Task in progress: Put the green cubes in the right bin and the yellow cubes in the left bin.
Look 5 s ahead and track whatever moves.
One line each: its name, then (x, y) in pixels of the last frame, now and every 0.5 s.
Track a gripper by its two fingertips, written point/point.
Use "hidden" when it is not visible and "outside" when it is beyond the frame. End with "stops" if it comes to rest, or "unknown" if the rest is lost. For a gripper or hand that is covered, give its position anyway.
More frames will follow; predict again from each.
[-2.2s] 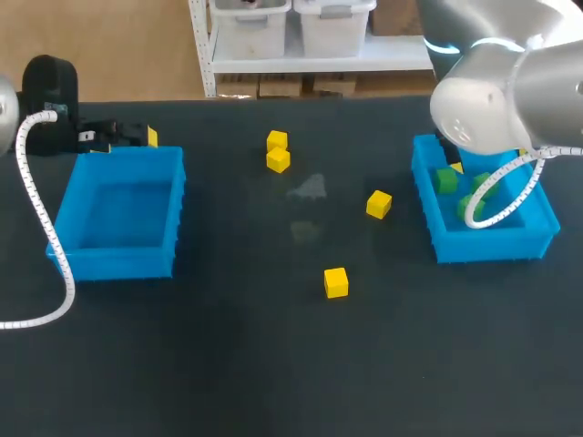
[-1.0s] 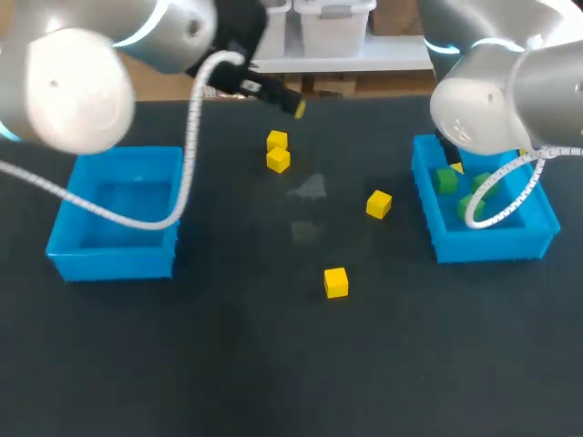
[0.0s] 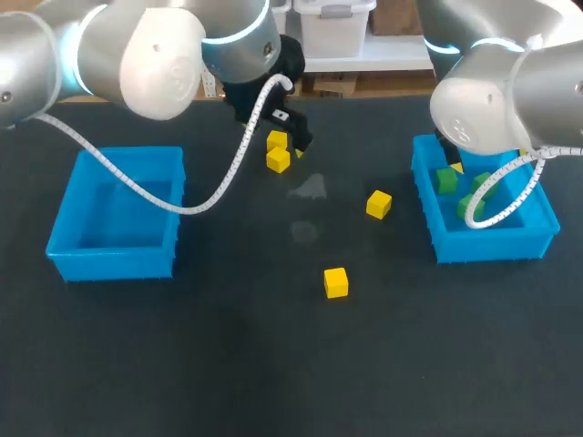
left gripper: (300, 157)/(248, 129) (291, 165)/(243, 143) (294, 166)/(247, 146) (297, 167)/(251, 149) (295, 167)/(258, 154) (283, 161)/(272, 157) (286, 157)/(259, 148) (296, 152)/(244, 138) (293, 171)/(241, 157) (292, 176)/(246, 163) (293, 171)/(256, 161)

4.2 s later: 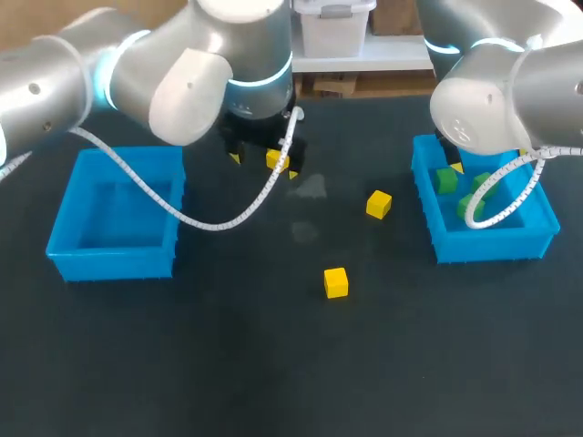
yellow cube: (278, 160) (279, 161) (280, 161) (281, 161) (273, 144) (256, 131) (218, 138) (174, 163) (138, 187) (128, 202) (123, 215)
left gripper: (291, 178)/(240, 164) (292, 174)/(250, 162) (293, 169)/(260, 160) (294, 164)/(271, 158) (286, 146)/(263, 141) (269, 133)/(245, 128) (232, 139)/(206, 136) (189, 163)/(162, 163) (152, 185)/(127, 188) (166, 158)/(127, 161) (193, 119)/(136, 121)

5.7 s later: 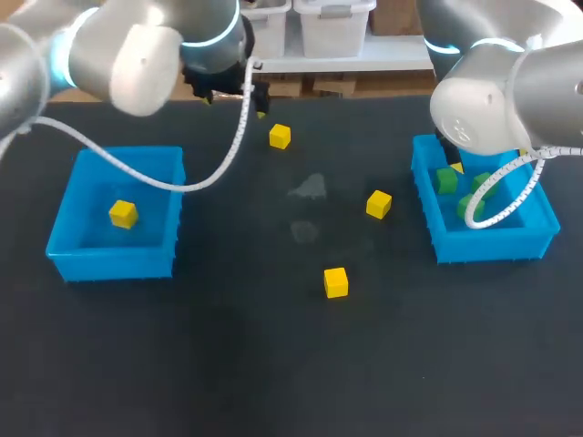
yellow cube: (280, 137) (280, 137) (280, 137) (280, 137) (274, 135) (259, 106) (226, 88) (179, 116) (154, 173) (128, 231) (126, 233)
left gripper: (260, 117)/(209, 104) (290, 124)/(242, 114) (305, 135)/(259, 124) (303, 141)/(266, 132) (289, 139)/(262, 131) (270, 109)/(248, 103) (238, 88)/(215, 84) (193, 117)/(167, 112) (172, 158)/(136, 156) (151, 200)/(106, 200) (183, 168)/(121, 162)

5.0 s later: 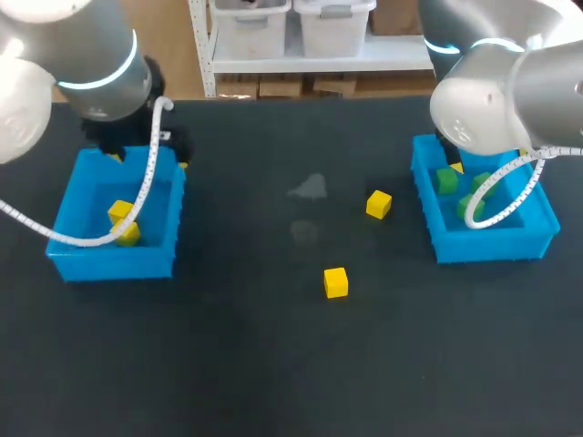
left gripper: (183, 168)/(121, 162) (246, 151)/(196, 130) (276, 156)/(244, 133) (305, 160)/(292, 136) (296, 151)/(286, 130) (303, 168)/(294, 138) (335, 202)/(332, 165) (343, 234)/(344, 198) (351, 269)/(353, 230) (343, 297)/(341, 256) (347, 298)/(340, 260)

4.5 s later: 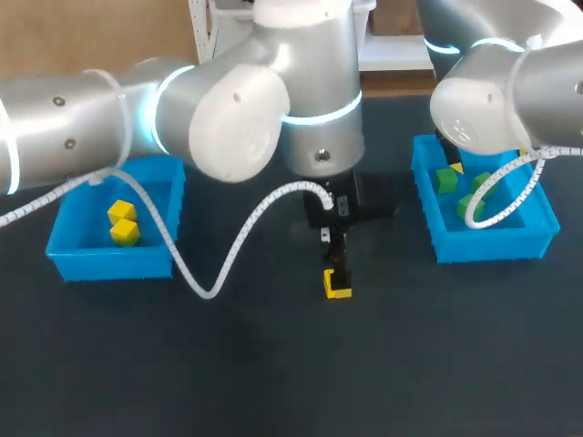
yellow cube: (336, 283) (336, 283) (336, 283) (330, 276) (300, 246) (236, 211) (164, 204) (125, 202) (132, 241) (136, 250) (136, 250)
left gripper: (343, 297)/(341, 256) (347, 298)/(340, 260) (352, 300)/(338, 263) (346, 286)/(335, 264) (317, 254)/(303, 233) (255, 218)/(236, 198) (179, 212)/(158, 190) (140, 201)/(114, 189) (163, 202)/(113, 181) (231, 193)/(178, 166) (297, 194)/(248, 165)

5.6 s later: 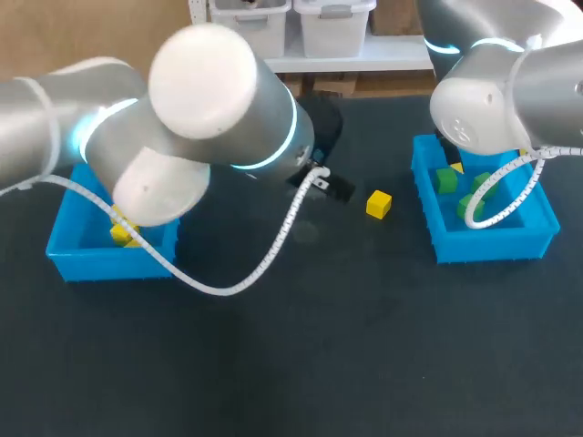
yellow cube: (379, 205) (379, 205) (379, 205) (379, 205) (379, 205) (378, 204) (374, 199) (360, 194) (296, 189) (199, 203) (133, 205)
left gripper: (347, 201)/(301, 175) (364, 207)/(319, 181) (381, 213)/(338, 188) (393, 217)/(352, 193) (394, 216)/(357, 195) (391, 210)/(365, 198) (386, 204)/(362, 193) (372, 197)/(349, 187) (309, 192)/(284, 182) (213, 206)/(185, 197) (147, 211)/(118, 204)

